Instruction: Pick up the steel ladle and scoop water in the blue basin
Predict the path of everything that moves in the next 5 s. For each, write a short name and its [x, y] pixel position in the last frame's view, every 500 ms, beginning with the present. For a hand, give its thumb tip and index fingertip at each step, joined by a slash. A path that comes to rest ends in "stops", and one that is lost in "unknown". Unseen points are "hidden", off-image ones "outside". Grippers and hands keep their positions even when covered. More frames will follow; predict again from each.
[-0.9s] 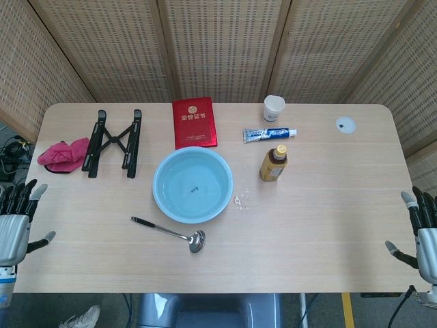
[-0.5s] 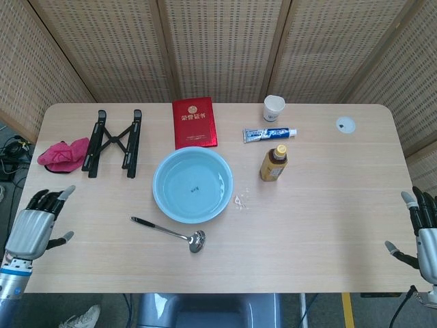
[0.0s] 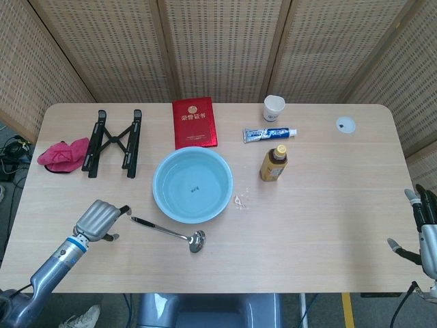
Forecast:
steel ladle with black handle: [173, 234] [173, 234] [173, 234] [173, 234] [171, 237] [167, 237] [172, 231] [177, 200] [171, 179] [172, 179] [178, 182]
left robot hand: [117, 236]/[130, 213] [136, 227]/[142, 217] [145, 228]/[152, 219] [150, 228]/[156, 220] [151, 228]/[157, 221] [148, 225]/[153, 220] [151, 217]/[157, 212] [154, 191]/[159, 184] [147, 172]/[151, 166] [147, 173]/[152, 167] [155, 175]/[160, 170]
right robot hand: [389, 240]/[406, 190] [389, 240]/[407, 190] [389, 239]/[408, 190] [390, 239]/[409, 189] [390, 239]/[408, 189] [389, 240]/[408, 190] [390, 239]/[409, 190] [394, 238]/[416, 188] [398, 236]/[421, 187] [400, 235]/[425, 185] [404, 235]/[430, 185]

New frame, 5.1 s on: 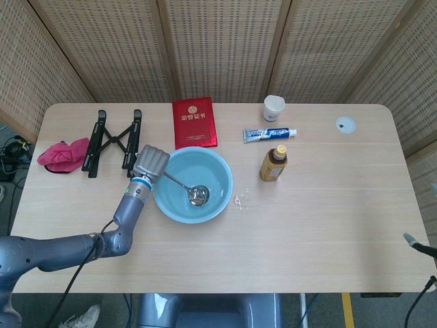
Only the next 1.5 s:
steel ladle with black handle: [179, 182] [181, 184] [182, 179] [182, 174]

